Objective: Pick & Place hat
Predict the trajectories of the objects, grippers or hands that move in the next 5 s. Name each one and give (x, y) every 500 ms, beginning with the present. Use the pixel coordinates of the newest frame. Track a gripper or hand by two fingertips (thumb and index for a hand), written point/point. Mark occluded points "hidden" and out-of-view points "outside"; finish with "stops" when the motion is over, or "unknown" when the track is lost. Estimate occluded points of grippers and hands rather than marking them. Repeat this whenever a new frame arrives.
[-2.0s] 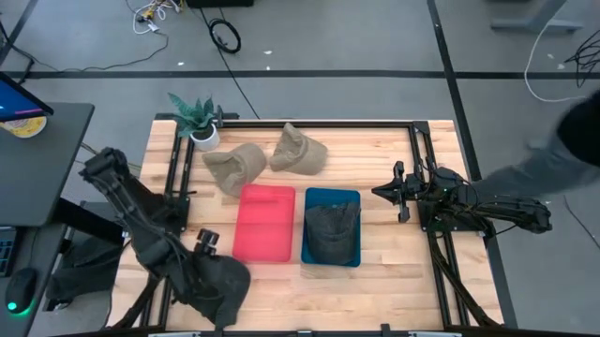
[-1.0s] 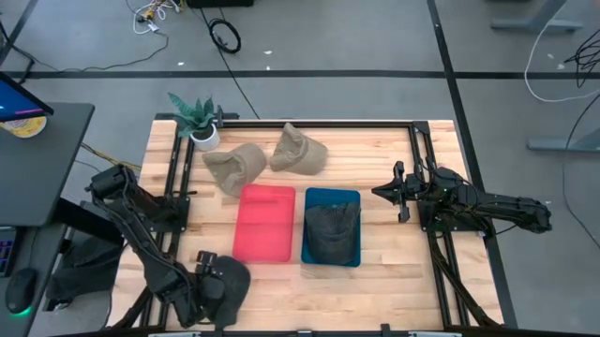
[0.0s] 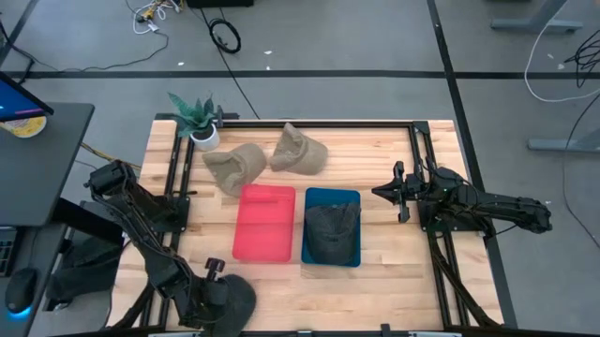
dark gray cap: (229, 307) (274, 271) (307, 235) (320, 216) (328, 214) (331, 217) stops
robot's left gripper: (222, 298)/(222, 298) (260, 266)/(260, 266) (295, 221)/(295, 221) (307, 207)/(307, 207) (317, 207)/(317, 207) (320, 210)/(320, 210) (323, 208)/(323, 208) (322, 210)/(322, 211) (321, 210)/(322, 214) (320, 207)/(322, 217) (321, 204)/(323, 216)

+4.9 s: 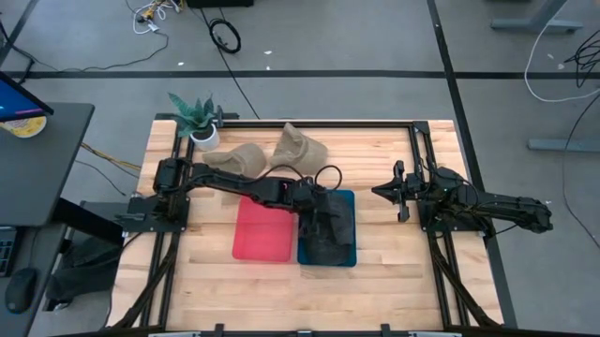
tan cap: (235, 168) (235, 168) (235, 168) (235, 168) (235, 168) (235, 168) (235, 168) (235, 168) (234, 165) (233, 165) (238, 182)
robot's left gripper: (321, 205)/(323, 217) (317, 198)/(318, 210) (293, 188)/(294, 200) (259, 177)/(260, 189) (243, 169)/(242, 181) (235, 160)/(233, 171) (236, 153)/(233, 163) (241, 157)/(238, 166) (235, 157)/(235, 157) (229, 150)/(229, 150) (235, 174)/(235, 174)

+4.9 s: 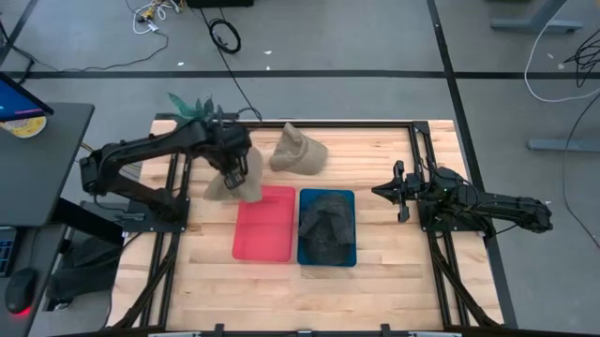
tan cap: (236, 176) (245, 207) (268, 221) stops
robot's left gripper: (233, 168)/(233, 168) (240, 197)/(240, 197) (263, 210)/(263, 210) (261, 213)/(261, 213) (261, 215)/(261, 215) (259, 209)/(261, 216) (264, 206)/(267, 218) (258, 193)/(260, 206) (252, 195)/(251, 208) (241, 185)/(242, 197) (238, 188)/(237, 200)

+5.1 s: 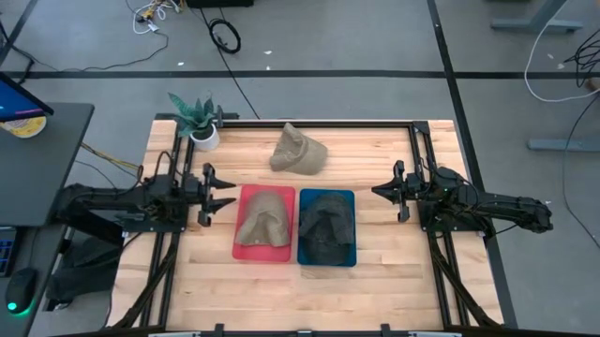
human hand: outside outside outside outside outside outside outside (351, 335)/(347, 326) (342, 335)/(339, 325) (335, 335)/(331, 323) (329, 335)/(325, 321)
robot's right gripper: (372, 190)/(372, 189) (372, 190)/(372, 188) (376, 183)/(376, 182) (379, 173)/(379, 171) (386, 153)/(387, 151) (355, 127)/(356, 125) (331, 113)/(331, 112) (311, 122)/(311, 120) (305, 145)/(304, 139) (299, 150)/(298, 138) (307, 160)/(303, 149)

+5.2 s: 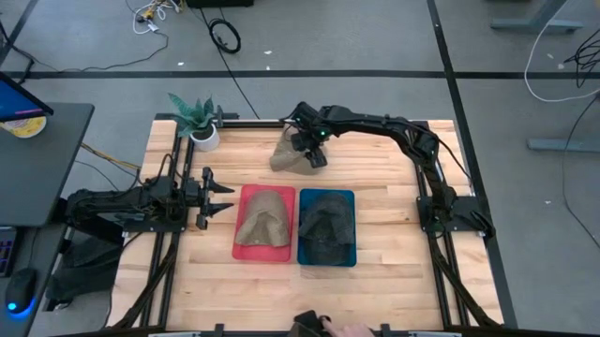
tan cap: (298, 152) (298, 152) (300, 152) (300, 147) (291, 148) (282, 168) (276, 189) (267, 208) (264, 219) stops
robot's right gripper: (304, 157)/(300, 147) (302, 159)/(298, 149) (303, 157)/(301, 152) (300, 146)/(300, 145) (293, 144)/(293, 144) (286, 164)/(286, 164) (283, 184)/(283, 184) (272, 205)/(272, 205) (265, 216)/(265, 216) (264, 226)/(264, 226) (263, 227)/(265, 225)

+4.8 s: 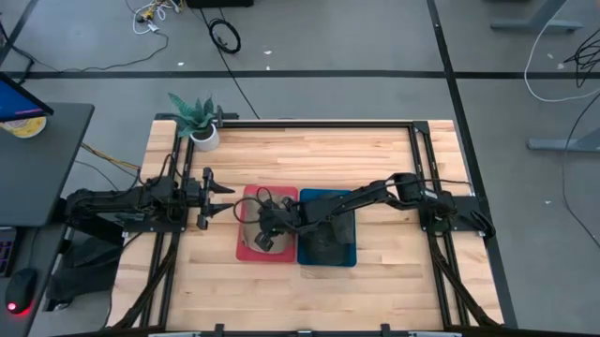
robot's right gripper: (264, 226)/(264, 226) (261, 227)/(265, 221) (257, 223)/(263, 213) (258, 221)/(262, 209) (262, 215)/(264, 201) (309, 216)/(306, 202) (345, 209)/(343, 196) (364, 204)/(362, 192) (375, 206)/(371, 193) (383, 212)/(378, 200) (378, 211)/(375, 199)

